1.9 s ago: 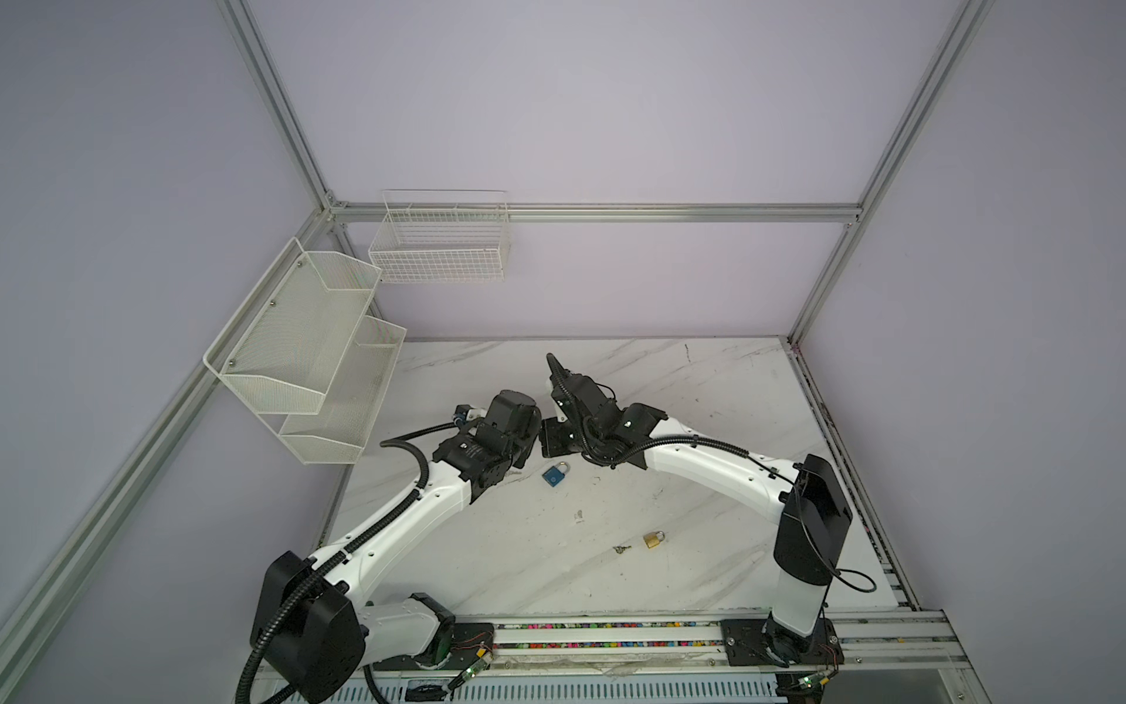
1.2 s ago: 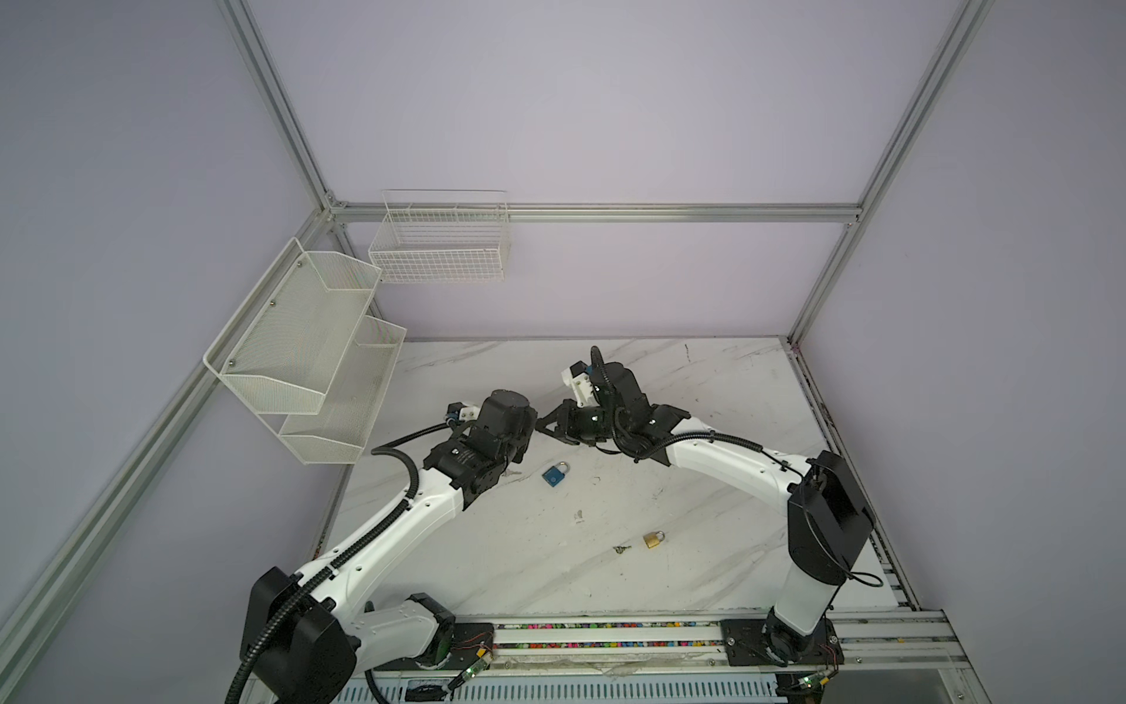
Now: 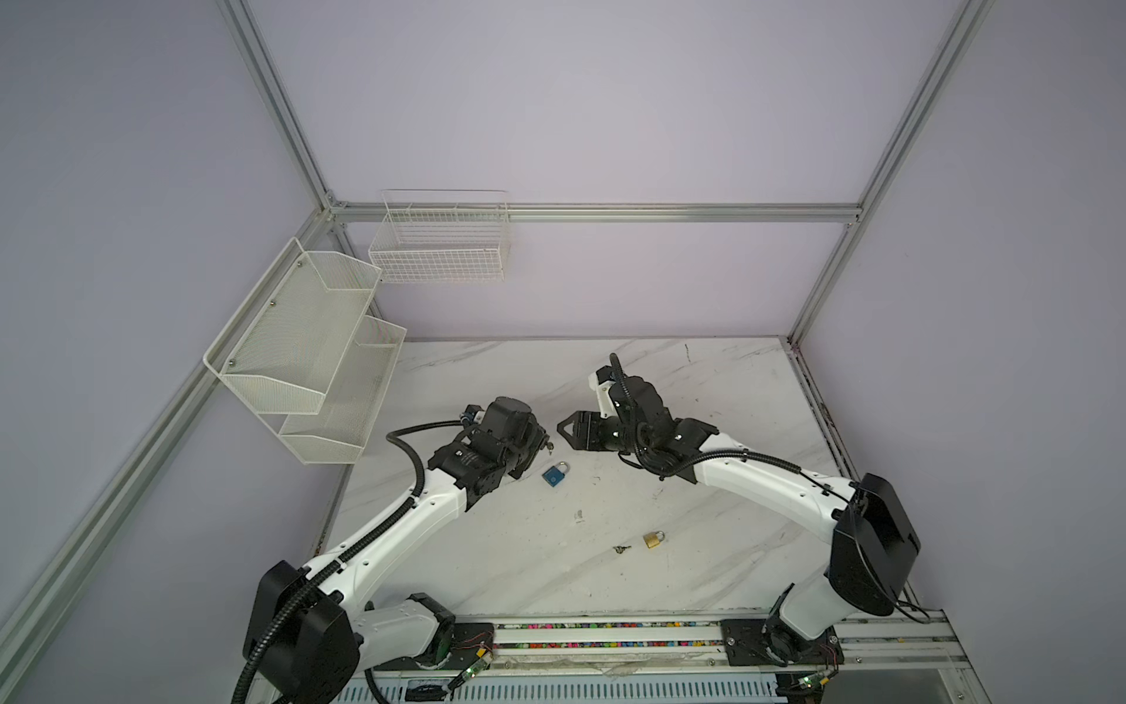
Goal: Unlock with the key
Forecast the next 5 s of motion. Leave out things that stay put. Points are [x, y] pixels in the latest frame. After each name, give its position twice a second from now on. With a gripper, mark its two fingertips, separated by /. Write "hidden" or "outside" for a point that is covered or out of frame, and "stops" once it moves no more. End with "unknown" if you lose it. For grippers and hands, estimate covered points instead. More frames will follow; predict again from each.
black padlock: [542, 442] [548, 434] [562, 423] [572, 423] [576, 425] [579, 426] [577, 424] stops
left gripper: [545, 440]/[538, 433] [554, 435]/[545, 430] [569, 427]/[557, 423] [581, 428]/[569, 422] [585, 429]/[572, 424] [585, 431]/[573, 425] [582, 429]/[570, 422] [578, 428]/[568, 422] [577, 428]/[566, 422] [575, 428]/[565, 423] [558, 432]/[547, 429]
right gripper: [558, 431]/[558, 424] [579, 406]/[581, 400] [582, 404]/[583, 398] [572, 411]/[573, 400] [579, 411]/[579, 393] [587, 417]/[587, 398] [593, 414]/[595, 400] [583, 420]/[586, 411] [584, 424]/[588, 415] stops

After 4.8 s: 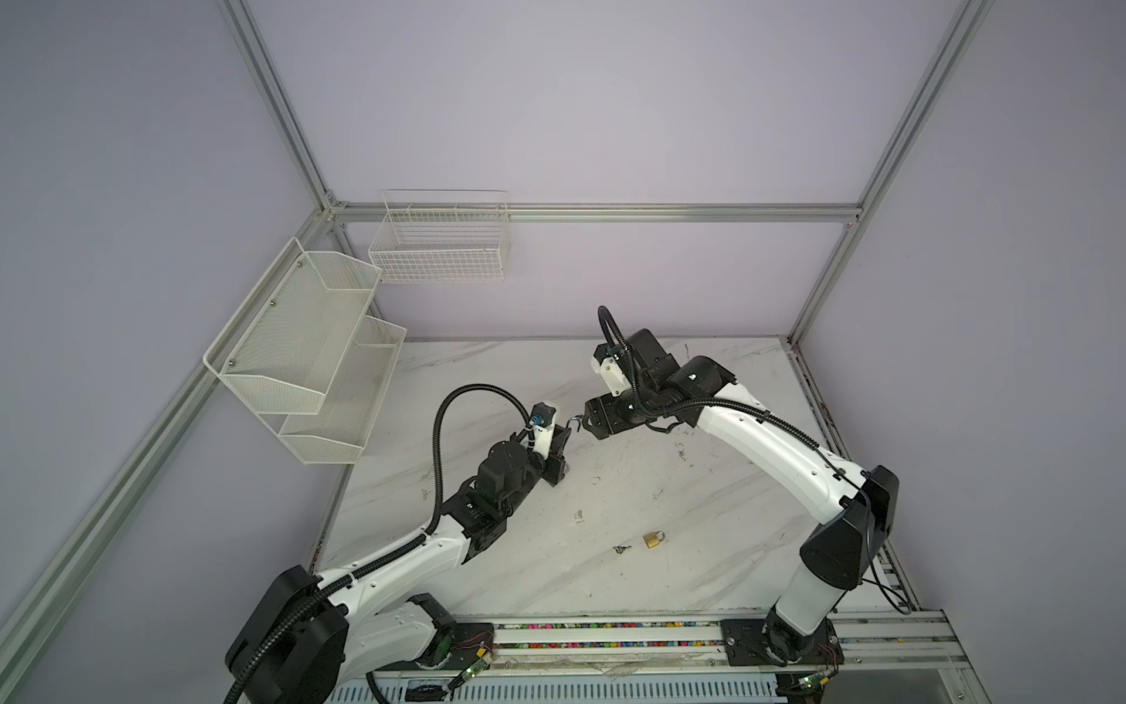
black padlock: [568, 426] hidden [535, 435] stops
left gripper: [572, 429]/[561, 426] [537, 436]/[526, 435] [540, 435]/[530, 435] [544, 440]/[526, 442] [542, 410]/[521, 414] [500, 429]/[484, 425] [460, 447]/[450, 435] stops
right gripper: [581, 422]/[584, 415] [582, 438]/[584, 428] [584, 438]/[586, 429] [591, 435]/[593, 426] [577, 428]/[579, 417] [531, 449]/[524, 434] [487, 468]/[473, 449] stops

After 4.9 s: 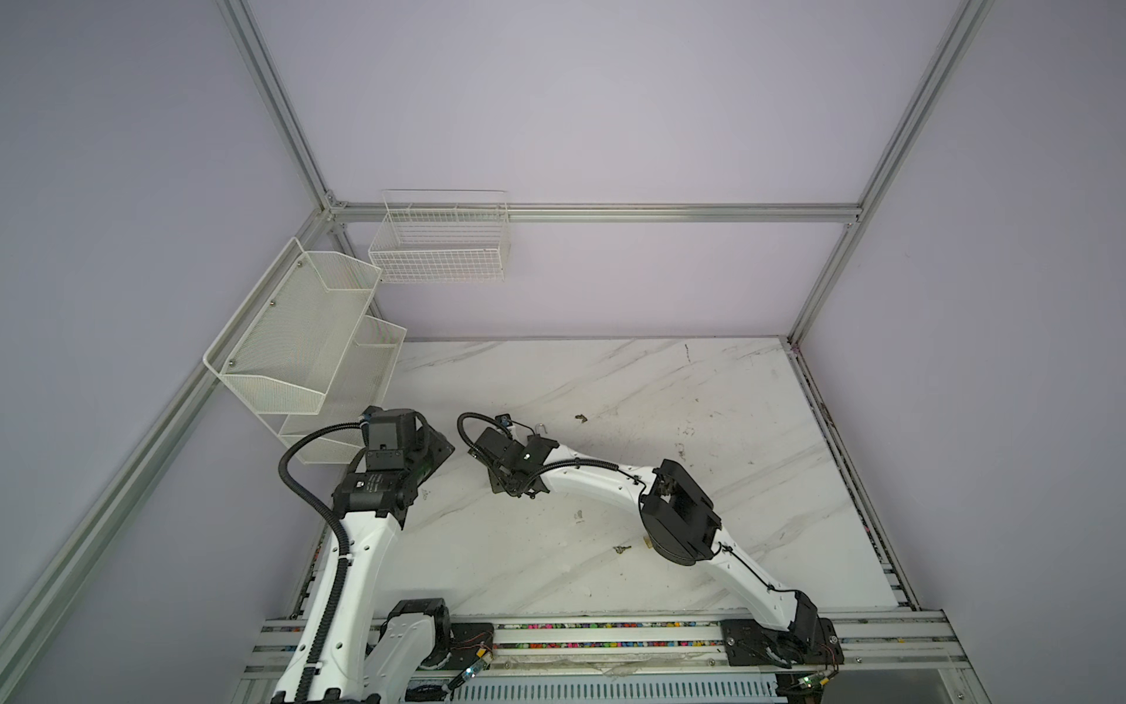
left gripper: [454, 449]/[443, 436] [456, 447]/[446, 434] [457, 445]/[447, 433] [458, 446]/[448, 434] [464, 452]/[459, 436] [483, 455]/[490, 431] [524, 436]/[521, 414] [548, 421]/[539, 402] [545, 417]/[538, 398] stops
right gripper: [489, 472]/[472, 451] [489, 473]/[472, 454] [489, 473]/[473, 456] [495, 471]/[490, 466] [508, 464]/[506, 459] [530, 438]/[530, 432] [534, 417]/[534, 412] [538, 403]/[538, 397] [540, 397]/[540, 392] stops

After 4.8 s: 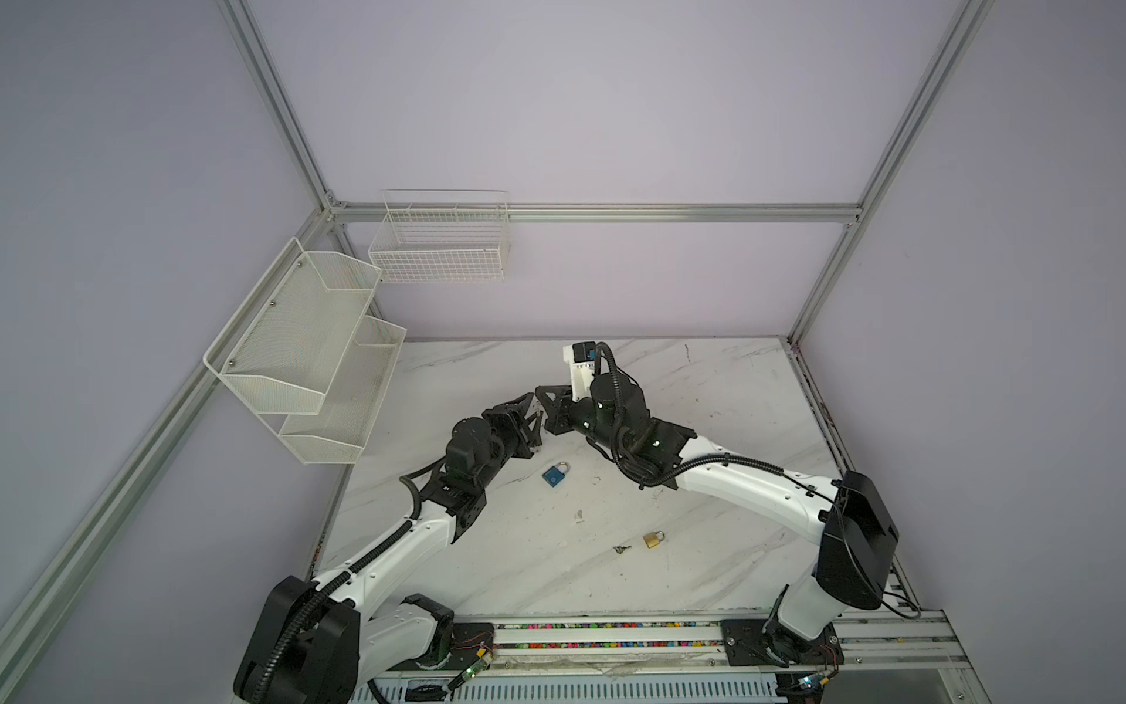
silver key: [533, 392] hidden hidden [534, 398] [535, 398] [546, 391] [568, 384] [581, 390] stops
left gripper: [542, 414]/[531, 392] [540, 407]/[533, 392] [536, 406]/[531, 394] [535, 404]/[532, 395] [535, 401]/[533, 396] [545, 386]/[543, 380] [570, 365]/[569, 359] [591, 368]/[589, 363] [594, 366]/[593, 361] [596, 366]/[595, 361] [587, 363]/[578, 358]
right gripper: [535, 392]/[535, 387] [530, 398]/[530, 392] [531, 400]/[532, 395] [536, 402]/[538, 395] [539, 403]/[541, 394] [559, 395]/[561, 386] [585, 386]/[587, 379] stops

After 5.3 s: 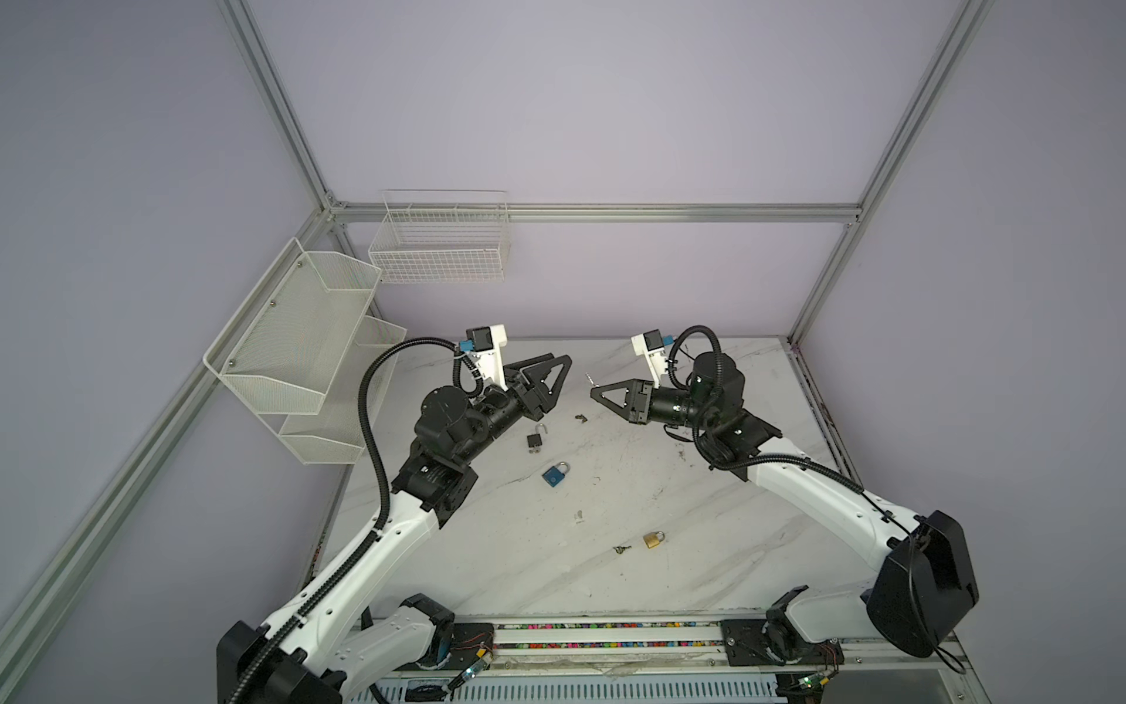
silver key: [591, 382] [612, 422] [614, 435] [614, 435] [614, 435] [615, 437] [619, 438] [604, 442] [583, 438] [570, 439] [566, 438]
left gripper: [572, 359]/[552, 354] [566, 442]/[556, 429] [568, 473]/[552, 461] [571, 480]/[552, 465] [574, 486]/[552, 468] [566, 482]/[549, 470] [562, 481]/[549, 471] [575, 445]/[564, 435] [572, 431]/[561, 420] stops
right gripper: [589, 394]/[591, 389] [612, 433]/[612, 429] [616, 447]/[616, 442] [616, 447]/[616, 442] [616, 447]/[616, 442] [616, 449]/[616, 444] [620, 449]/[622, 444] [606, 453]/[607, 448] [585, 448]/[587, 443] [572, 450]/[572, 445] [566, 449]/[568, 444]

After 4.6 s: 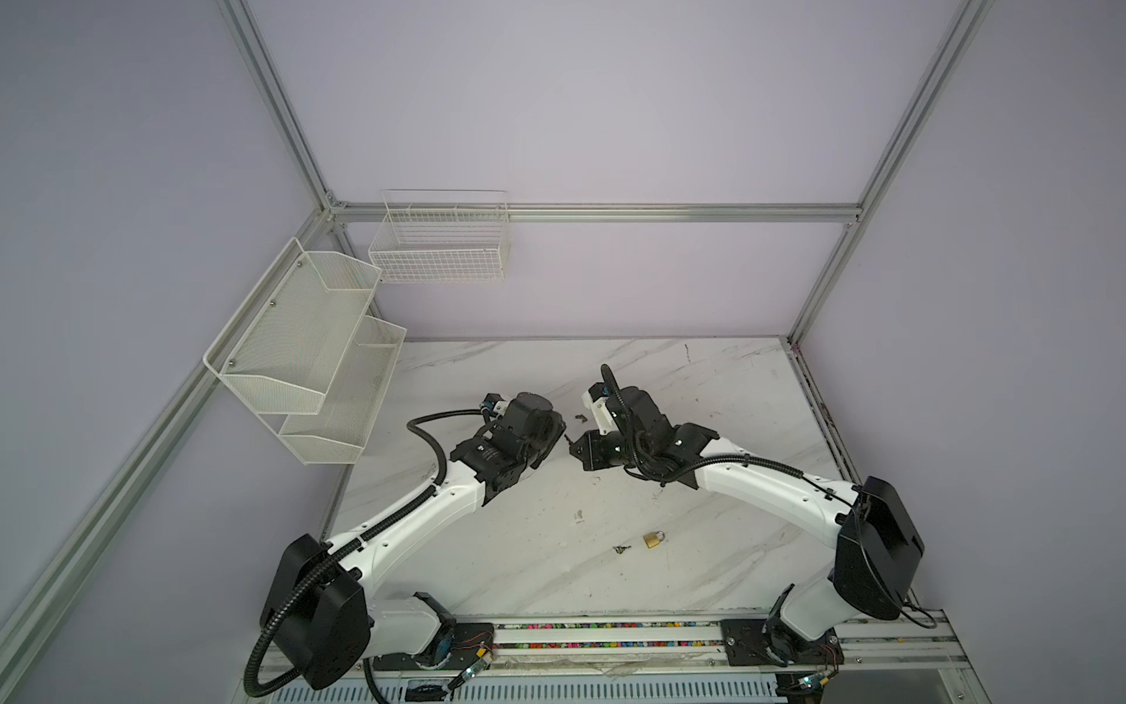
silver key: [568, 440] [566, 438] [565, 436] [564, 435] [563, 434] [561, 431] [561, 430] [563, 425] [565, 419] [562, 411] [561, 407]
left gripper: [565, 429]/[554, 419] [565, 429]/[554, 419] [565, 428]/[554, 417] [564, 427]/[554, 417] [563, 425]/[552, 415] [561, 423]/[551, 412] [561, 423]/[551, 413] [564, 416]/[553, 408] [568, 407]/[556, 401] [566, 398]/[551, 395] [565, 393]/[549, 393]
right gripper: [570, 451]/[570, 445] [566, 448]/[568, 443] [566, 447]/[566, 441] [564, 445]/[566, 440] [563, 443]/[564, 437] [561, 441]/[563, 435] [561, 441]/[563, 436] [563, 434]/[564, 429] [565, 424]/[566, 421] [563, 417]/[564, 413] [563, 413]/[563, 409]

